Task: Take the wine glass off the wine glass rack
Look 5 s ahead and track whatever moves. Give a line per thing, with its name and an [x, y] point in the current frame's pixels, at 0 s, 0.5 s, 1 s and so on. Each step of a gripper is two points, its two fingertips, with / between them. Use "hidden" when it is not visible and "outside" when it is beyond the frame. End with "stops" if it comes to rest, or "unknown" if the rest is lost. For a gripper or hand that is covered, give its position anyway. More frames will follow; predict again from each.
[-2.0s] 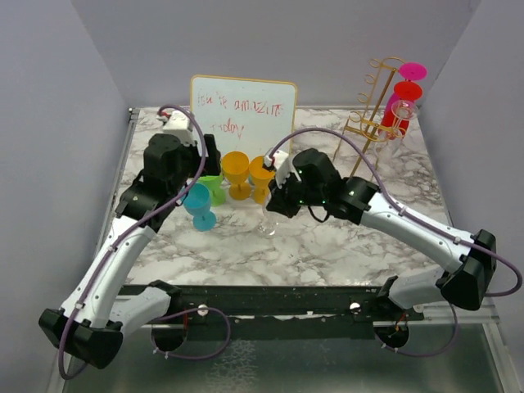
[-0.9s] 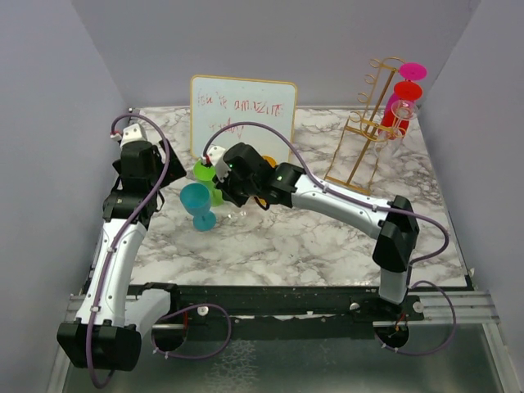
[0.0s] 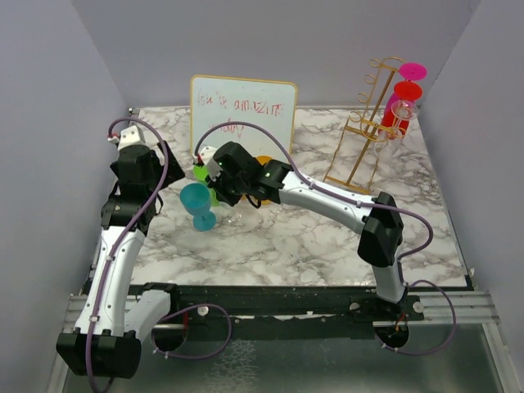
robot's left gripper: [145, 176]/[175, 163] [145, 176]/[175, 164] [146, 173]/[176, 162] [169, 159]/[199, 156] [212, 162]/[236, 169] [237, 168]/[260, 180] [236, 167]/[259, 178] [234, 165]/[258, 178] [233, 165]/[257, 178] stops
robot's right gripper: [219, 197]/[219, 197] [215, 198]/[218, 194] [213, 198]/[219, 190] [230, 192]/[237, 184] [281, 192]/[290, 186] [315, 182]/[325, 180] [356, 187]/[368, 189] [395, 175]/[407, 183] [414, 140]/[423, 151] [418, 114]/[426, 125] [417, 109]/[422, 118]

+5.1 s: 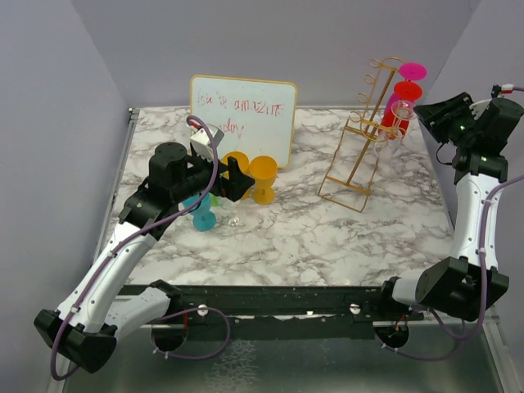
clear wine glass: [395, 133] [394, 133] [394, 133] [394, 133] [395, 133] [398, 135] [401, 134] [404, 133] [406, 131] stops
robot's right gripper: [417, 108]/[422, 117] [414, 109]/[417, 117] [411, 109]/[412, 114] [411, 111]/[412, 116] [413, 112]/[413, 114] [415, 113]/[415, 114] [416, 114]/[416, 115] [420, 114]/[420, 115] [421, 113]/[421, 115] [424, 113]/[424, 114] [427, 113]/[427, 114]

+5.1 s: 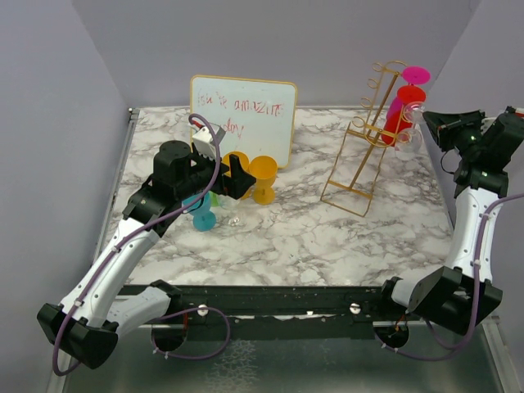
clear wine glass: [409, 132] [413, 144] [406, 162] [379, 190] [343, 221] [334, 231] [335, 228] [334, 215] [326, 206] [300, 212] [294, 206]
robot's left gripper: [231, 168]/[256, 178] [231, 168]/[256, 179] [231, 169]/[255, 180] [232, 173]/[256, 184] [267, 194]/[283, 206] [316, 213]/[326, 224] [325, 211]/[331, 219] [330, 218]/[333, 220] [327, 221]/[327, 221] [303, 234]/[303, 234] [293, 236]/[293, 236]
robot's right gripper: [427, 114]/[427, 115] [428, 122]/[428, 123] [430, 139]/[431, 140] [378, 176]/[379, 177] [349, 200]/[350, 201] [344, 206]/[344, 206] [341, 211]/[342, 210] [341, 212]/[341, 211] [339, 212]/[341, 210] [342, 198]/[348, 189] [315, 192]/[328, 183]

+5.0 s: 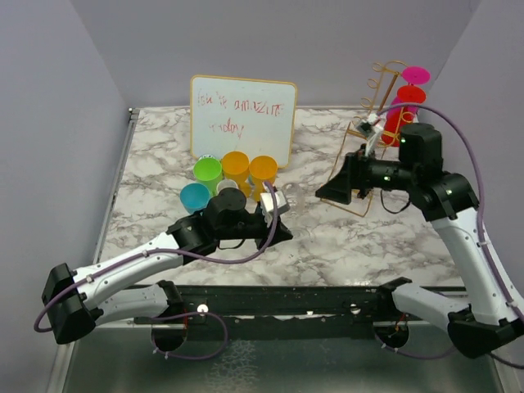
clear wine glass: [294, 206] [284, 204] [282, 208] [279, 213] [278, 216] [277, 219] [277, 219] [277, 219] [276, 220] [275, 220] [277, 213]
robot's left gripper: [293, 236]/[293, 236] [283, 240]/[283, 241] [278, 246]/[278, 246] [271, 245]/[271, 245] [266, 249]/[266, 249] [263, 253]/[263, 253] [262, 253]/[262, 253] [261, 252]/[261, 252] [260, 253]/[260, 253] [260, 247]/[259, 254] [260, 226]/[261, 259]
robot's right gripper: [317, 192]/[329, 183] [290, 191]/[307, 180] [278, 185]/[296, 173] [273, 190]/[282, 178] [276, 196]/[279, 187] [277, 198]/[279, 193] [277, 199]/[279, 195] [276, 200]/[277, 197] stops

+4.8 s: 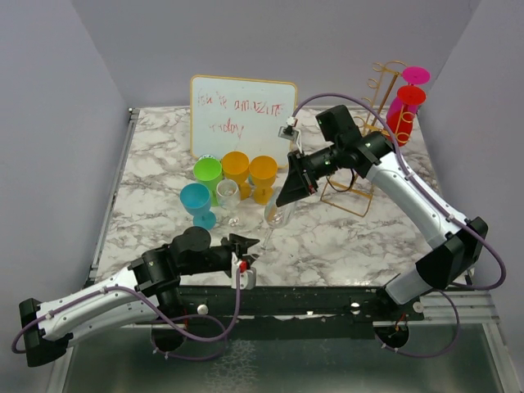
clear wine glass: [275, 220] [280, 205] [281, 198] [275, 201] [269, 201] [266, 199] [263, 195] [260, 192] [260, 191] [261, 200] [262, 201]
robot's left gripper: [260, 242]/[259, 255] [257, 221]/[264, 255] [232, 190]/[260, 211] [203, 165]/[238, 174] [182, 131]/[215, 137] [181, 121]/[209, 121] [184, 121]/[213, 122] [182, 123]/[211, 125] [182, 134]/[210, 132] [180, 139]/[208, 138] [178, 142]/[207, 143]
robot's right gripper: [276, 204]/[277, 203] [278, 195]/[279, 194] [285, 194]/[287, 192] [274, 198]/[277, 197] [268, 203]/[270, 202] [270, 196]/[272, 194] [264, 193]/[266, 192] [259, 185]/[262, 184] [269, 194]/[271, 191] [255, 206]/[257, 203] [253, 201]/[255, 198]

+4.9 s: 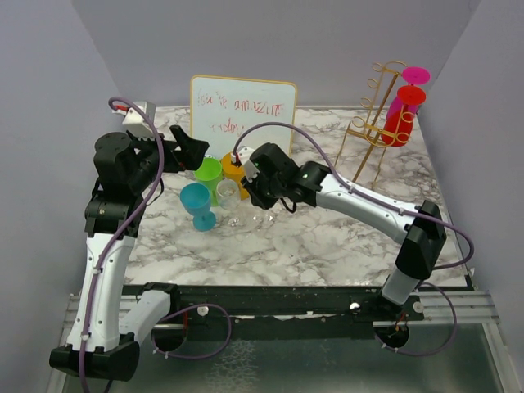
robot's left gripper: [178, 142]/[207, 142] [178, 142]/[207, 143] [181, 143]/[210, 145] [207, 140]/[231, 146] [243, 149]/[267, 159] [241, 147]/[265, 156] [234, 150]/[258, 158] stops
robot's right gripper: [253, 202]/[255, 199] [248, 202]/[254, 194] [252, 181]/[269, 164] [339, 91]/[370, 89] [430, 96]/[449, 112] [425, 95]/[432, 107] [423, 96]/[427, 106] [418, 97]/[420, 105] [417, 97]/[418, 103] [418, 95]/[419, 101] [421, 96]/[421, 98]

